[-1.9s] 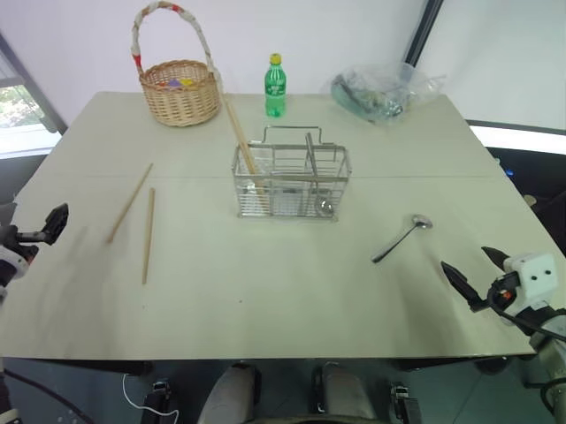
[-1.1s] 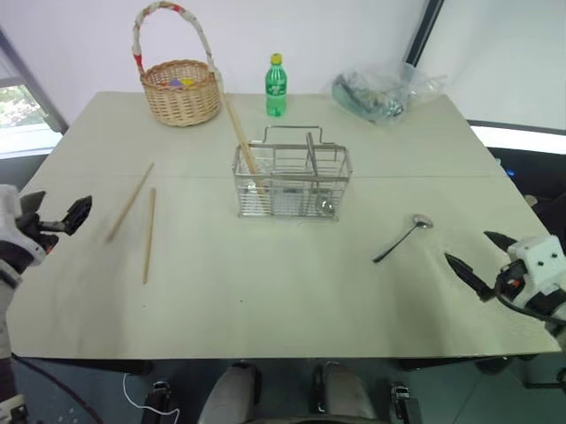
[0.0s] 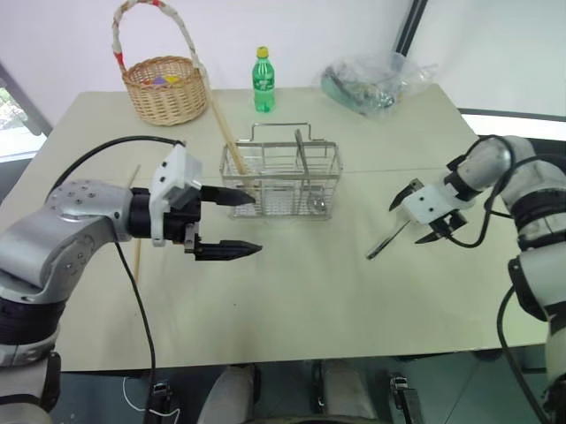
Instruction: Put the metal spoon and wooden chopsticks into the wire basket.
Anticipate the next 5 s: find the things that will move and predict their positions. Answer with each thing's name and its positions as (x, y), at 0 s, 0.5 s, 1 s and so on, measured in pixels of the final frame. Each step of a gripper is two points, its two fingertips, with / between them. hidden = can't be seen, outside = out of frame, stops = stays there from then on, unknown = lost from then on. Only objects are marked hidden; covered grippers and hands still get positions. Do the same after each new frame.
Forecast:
metal spoon: (399, 231) (395, 229) (391, 227) (385, 223) (363, 105) (324, 112) (310, 165) (311, 177) (314, 177) stops
wooden chopstick: (118, 207) (118, 207) (118, 207) (118, 208) (119, 206) (119, 206) (119, 206) (122, 204) (124, 202) (125, 201) (129, 200)
left gripper: (263, 247)/(256, 201) (266, 237)/(257, 190) (270, 227)/(259, 180) (272, 216)/(259, 169) (258, 184)/(240, 139) (255, 173)/(235, 128) (250, 170)/(228, 126) (216, 176)/(185, 147) (175, 183)/(134, 172) (176, 207)/(128, 200) (160, 211)/(140, 208)
right gripper: (414, 243)/(388, 210) (407, 236)/(389, 213) (400, 230)/(389, 216) (390, 224)/(385, 219) (353, 110)/(354, 103) (316, 123)/(320, 116) (304, 148)/(327, 125) (317, 172)/(340, 138) (335, 198)/(352, 156) (342, 217)/(357, 173) (347, 220)/(365, 177)

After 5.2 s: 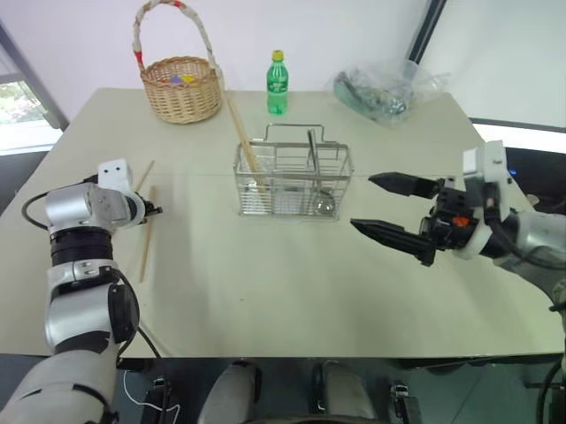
wooden chopstick: (148, 233) (150, 164) (180, 113) (230, 102) (263, 108) (275, 128) (284, 144) stops
wooden chopstick: (131, 200) (135, 196) (135, 196) (133, 197) (133, 198) (133, 197) (133, 196) (131, 197) (134, 195) (201, 109) (259, 46)
left gripper: (154, 213)/(144, 211) (150, 144)/(144, 143) (180, 94)/(174, 92) (234, 83)/(228, 81) (253, 92)/(243, 90) (187, 131)/(156, 127) (137, 170)/(91, 165) (147, 203)/(112, 199) (134, 199)/(128, 197) (204, 113)/(198, 112) (263, 56)/(256, 54)
right gripper: (349, 221)/(368, 178) (355, 238)/(369, 192) (360, 238)/(375, 192) (364, 229)/(383, 186) (365, 222)/(387, 182) (360, 219)/(381, 180) (356, 217)/(376, 178) (357, 216)/(376, 177) (361, 221)/(379, 182) (368, 221)/(388, 183) (374, 222)/(396, 184)

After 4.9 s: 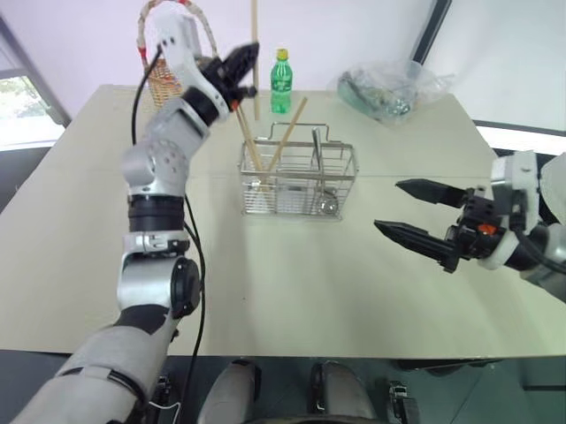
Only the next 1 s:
wooden chopstick: (255, 40) (275, 71) (285, 131)
left gripper: (259, 45)/(253, 43) (276, 99)/(270, 96) (281, 105)/(251, 100)

